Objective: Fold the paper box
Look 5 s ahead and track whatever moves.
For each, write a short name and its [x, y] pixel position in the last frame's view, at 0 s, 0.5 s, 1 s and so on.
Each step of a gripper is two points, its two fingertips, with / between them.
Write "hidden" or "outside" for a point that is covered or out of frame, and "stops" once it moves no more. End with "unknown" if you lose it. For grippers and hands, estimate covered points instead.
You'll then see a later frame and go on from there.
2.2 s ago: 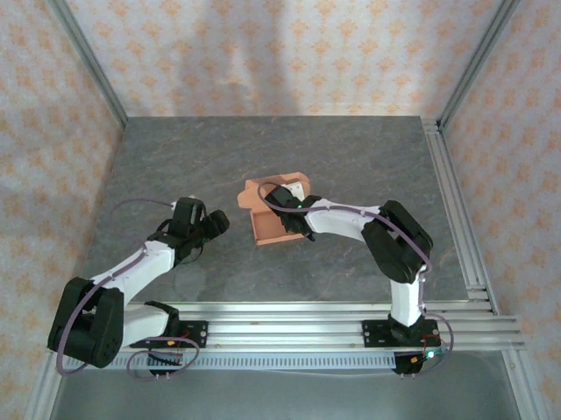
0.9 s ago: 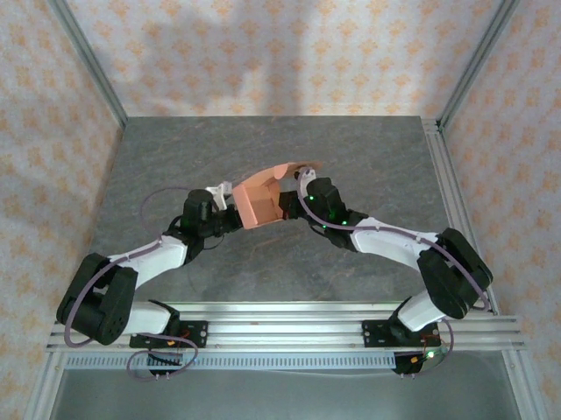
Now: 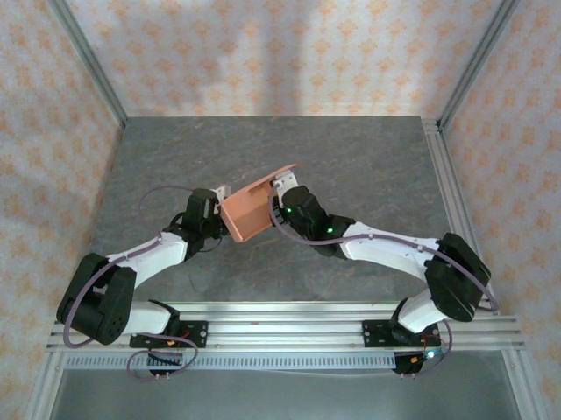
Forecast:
orange paper box: [256, 205] [278, 199] [279, 202] stops
robot's left gripper: [244, 218]/[257, 213] [217, 225]/[232, 217] [205, 222]/[221, 215] [204, 224]/[221, 216] [203, 221]/[223, 214] stops
robot's right gripper: [274, 194]/[274, 194] [300, 193]/[300, 193] [309, 216]/[309, 216] [303, 215]/[307, 214] [294, 207]/[314, 203] [303, 216]/[313, 215] [309, 218]/[309, 218] [307, 216]/[307, 216] [308, 219]/[308, 219] [302, 218]/[309, 217] [298, 212]/[308, 212]

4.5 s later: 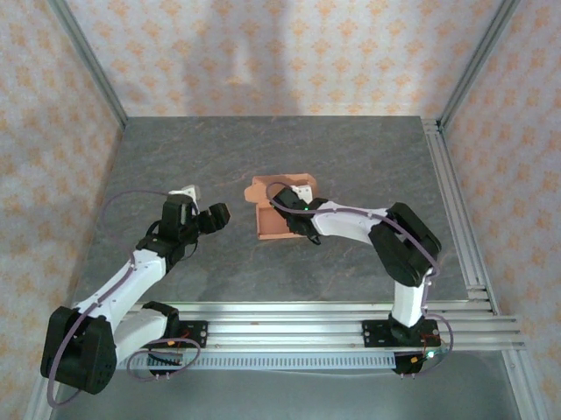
robot's left gripper: [203, 216]/[224, 209] [204, 219]/[225, 213] [204, 219]/[225, 213] [204, 219]/[226, 212] [204, 220]/[226, 214] [204, 221]/[226, 214] [204, 215]/[227, 209] [196, 175]/[227, 175] [199, 182]/[230, 193] stops
robot's right gripper: [302, 219]/[310, 217] [299, 213]/[308, 212] [305, 218]/[306, 218] [307, 217]/[308, 217] [302, 217]/[312, 215] [304, 213]/[309, 212] [298, 212]/[314, 209] [309, 195]/[329, 184] [312, 189]/[320, 173] [311, 190]/[314, 181] [312, 186]/[312, 185]

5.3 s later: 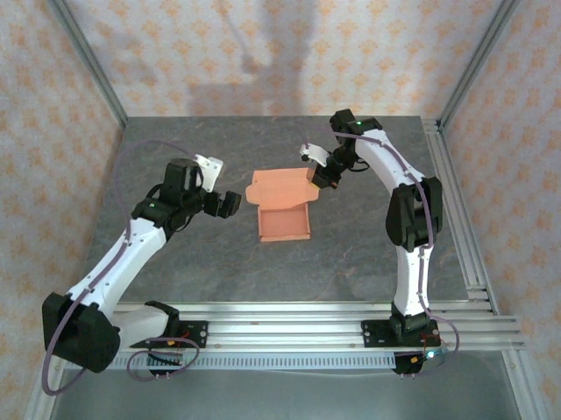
orange paper box: [283, 203] [284, 203] [284, 201] [284, 200] [284, 197] [284, 193] [281, 187] [285, 189] [288, 190] [291, 192] [291, 195]
robot's left gripper: [207, 184]/[236, 196] [234, 169]/[252, 185] [244, 177]/[254, 189] [248, 178]/[255, 186] [253, 184]/[255, 186] [255, 183]/[255, 183] [257, 175]/[257, 175] [265, 175]/[266, 175] [268, 179]/[268, 179] [268, 184]/[269, 184] [268, 189]/[268, 189]
robot's right gripper: [313, 185]/[313, 185] [313, 186]/[313, 185] [313, 185]/[314, 185] [315, 186]/[315, 186] [315, 184]/[315, 184] [312, 180]/[312, 180] [308, 174]/[308, 174] [314, 171]/[315, 171] [316, 175]/[316, 175] [315, 182]/[315, 182] [314, 187]/[314, 187]

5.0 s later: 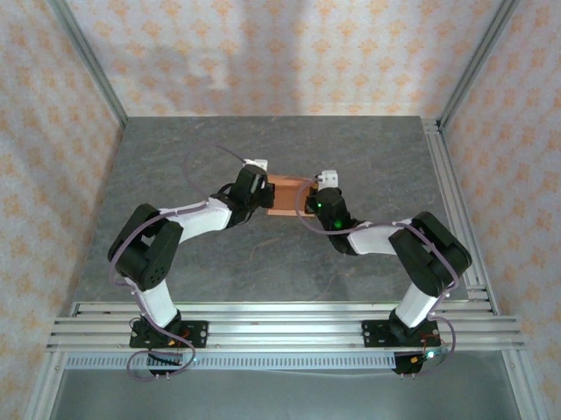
orange paper box: [291, 195] [289, 197] [288, 200] [283, 202] [276, 205] [275, 205] [277, 206] [278, 207] [279, 207] [281, 203] [279, 196]
robot's left gripper: [268, 188]/[268, 188] [265, 195]/[266, 195] [262, 201]/[262, 201] [261, 202]/[262, 202] [241, 212]/[267, 216] [223, 205]/[253, 208] [237, 206]/[260, 201] [251, 210]/[259, 209] [248, 208]/[257, 205] [256, 205]/[258, 204] [253, 203]/[253, 203]
robot's right gripper: [315, 186]/[315, 186] [311, 194]/[311, 194] [300, 209]/[324, 204] [310, 177]/[337, 177] [305, 172]/[330, 178] [290, 190]/[314, 195] [293, 202]/[309, 205] [296, 203]/[306, 205] [295, 197]/[310, 200] [294, 196]/[309, 200] [292, 187]/[309, 195]

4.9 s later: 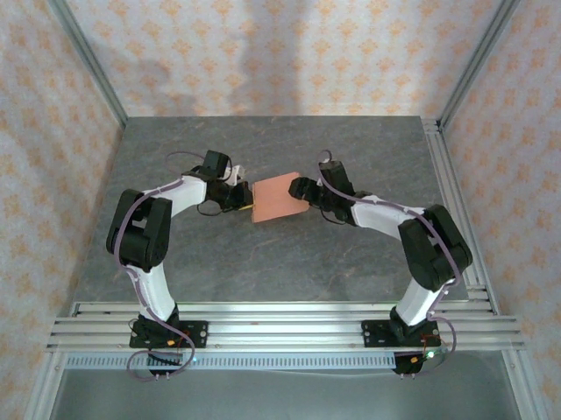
orange paper box: [279, 197] [278, 194] [278, 191] [280, 186] [292, 171] [296, 160] [296, 169] [296, 172] [296, 173] [287, 171] [284, 202]
robot's left gripper: [253, 203]/[253, 203] [253, 203]/[253, 203] [251, 203]/[255, 202] [230, 193]/[253, 190] [250, 178]/[276, 202] [265, 168]/[282, 191] [271, 169]/[283, 187] [276, 174]/[282, 185] [277, 178]/[281, 187] [269, 177]/[274, 187] [267, 204]/[271, 215]
robot's right gripper: [292, 188]/[310, 195] [292, 185]/[305, 194] [292, 189]/[299, 195] [294, 182]/[300, 187] [309, 168]/[315, 174] [317, 156]/[322, 163] [319, 165]/[324, 173] [318, 167]/[323, 175] [318, 169]/[323, 177] [317, 161]/[329, 178] [341, 166]/[359, 175]

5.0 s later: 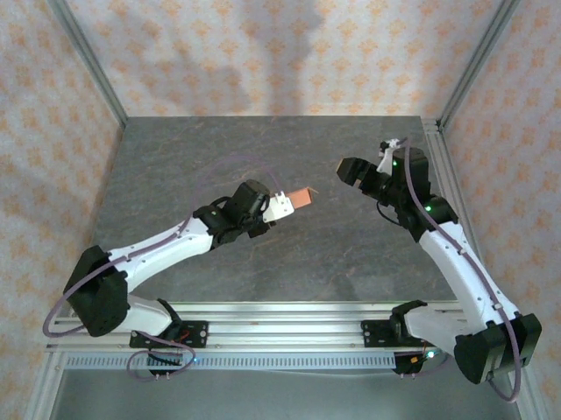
orange paper box: [284, 202] [283, 220] [282, 234] stops
robot's left gripper: [267, 203]/[271, 215] [264, 233]/[267, 243] stops
robot's right gripper: [341, 166]/[359, 175] [326, 202]/[345, 195] [311, 216]/[315, 212] [308, 213]/[309, 212] [308, 215]/[310, 213] [309, 218]/[311, 215] [311, 216]/[311, 216] [309, 215]/[310, 215] [309, 214]/[309, 214] [311, 210]/[311, 210] [310, 212]/[320, 207]

